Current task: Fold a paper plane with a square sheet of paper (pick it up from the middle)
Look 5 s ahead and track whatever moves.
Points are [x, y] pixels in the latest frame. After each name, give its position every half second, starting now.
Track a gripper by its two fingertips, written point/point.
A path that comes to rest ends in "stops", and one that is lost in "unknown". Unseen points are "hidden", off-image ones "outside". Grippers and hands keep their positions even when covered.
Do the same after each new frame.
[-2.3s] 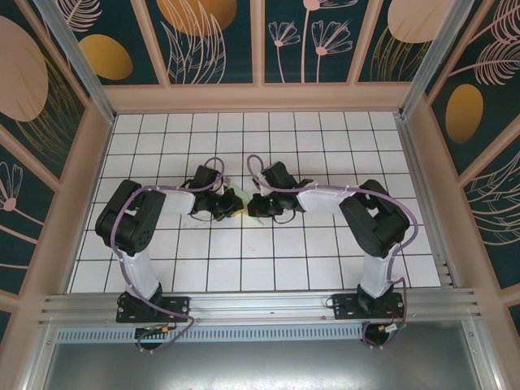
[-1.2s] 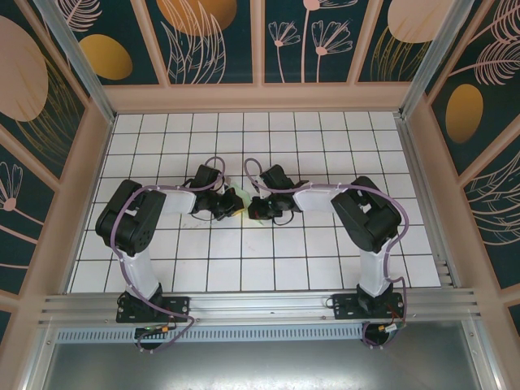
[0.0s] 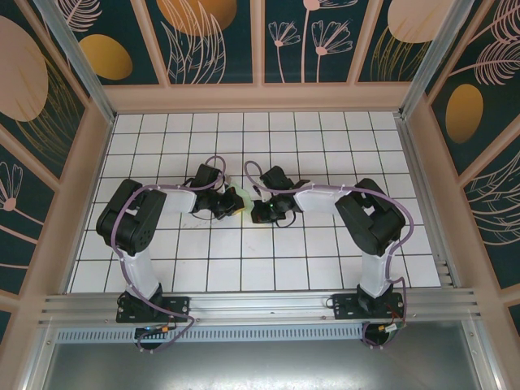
robot's left gripper: [242, 208]/[243, 208] [242, 208]/[243, 208] [242, 208]/[243, 208] [242, 208]/[243, 208] [242, 208]/[243, 208] [243, 207]/[243, 207] [243, 206]/[243, 206] [238, 201]/[240, 200] [239, 196]/[241, 195] [239, 202]/[242, 201] [248, 203]/[250, 202]
robot's right gripper: [254, 220]/[255, 220] [250, 216]/[250, 216] [252, 215]/[252, 215] [253, 217]/[254, 217] [259, 220]/[259, 220] [268, 224]/[268, 224] [255, 217]/[255, 217] [254, 215]/[254, 215] [250, 207]/[251, 207] stops

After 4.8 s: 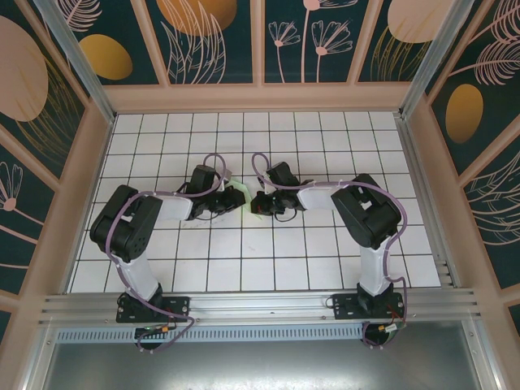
robot's left gripper: [245, 202]/[247, 201] [248, 203]/[248, 202] [244, 201]/[245, 201] [230, 191]/[230, 191] [221, 186]/[221, 186] [211, 176]/[213, 175] [243, 192]/[245, 192] [237, 193]/[238, 193] [219, 186]/[221, 185] [197, 179]/[205, 173] [215, 194]/[233, 186]
robot's right gripper: [252, 210]/[252, 210] [252, 210]/[253, 211] [253, 211]/[253, 212] [253, 212]/[253, 212] [253, 212]/[254, 212] [254, 213]/[254, 213] [254, 213]/[254, 213] [254, 213]/[254, 213] [254, 213]/[254, 213] [247, 207]/[254, 207] [259, 183]/[278, 187]

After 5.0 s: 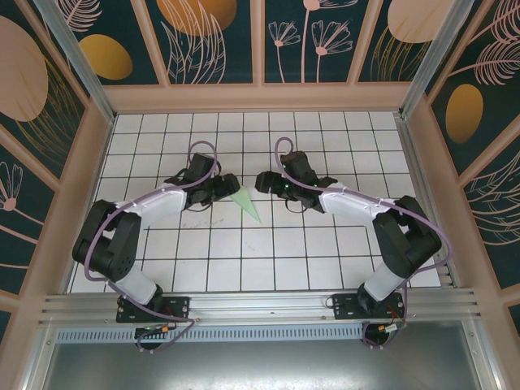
green paper plane: [239, 196] [239, 196] [239, 195] [238, 194] [251, 182] [261, 189] [261, 202] stops
robot's left gripper: [215, 194]/[234, 186] [226, 194]/[247, 188] [227, 197]/[239, 193] [232, 200]/[235, 198] [243, 175]/[243, 175] [259, 195]/[259, 195] [256, 202]/[256, 202] [254, 205]/[255, 205] stops
robot's right gripper: [259, 183]/[279, 187] [280, 182]/[301, 192] [281, 183]/[301, 193] [280, 185]/[300, 195] [288, 181]/[307, 192] [283, 185]/[296, 190] [267, 198]/[274, 200] [264, 203]/[272, 204] [261, 207]/[275, 209] [257, 214]/[269, 216] [257, 217]/[267, 218]

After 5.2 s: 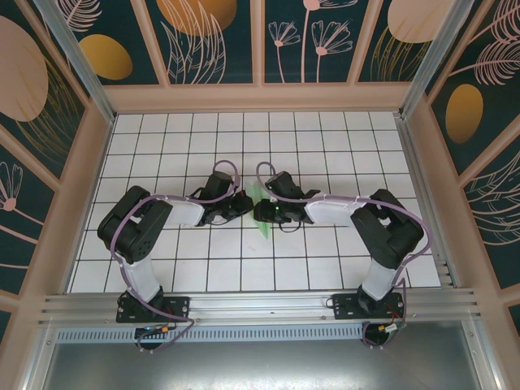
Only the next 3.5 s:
green paper plane: [260, 205] [260, 205] [269, 188] [279, 171] stops
robot's left gripper: [253, 206]/[253, 206] [247, 206]/[253, 203] [209, 193]/[230, 182] [202, 194]/[225, 183] [201, 193]/[225, 182] [178, 154]/[204, 143] [130, 177]/[157, 163] [129, 185]/[157, 175]
robot's right gripper: [257, 215]/[265, 215] [262, 213]/[264, 213] [272, 194]/[273, 194] [282, 178]/[285, 178] [281, 177]/[284, 178] [281, 147]/[299, 151] [355, 148]/[382, 162] [363, 175]/[390, 185]

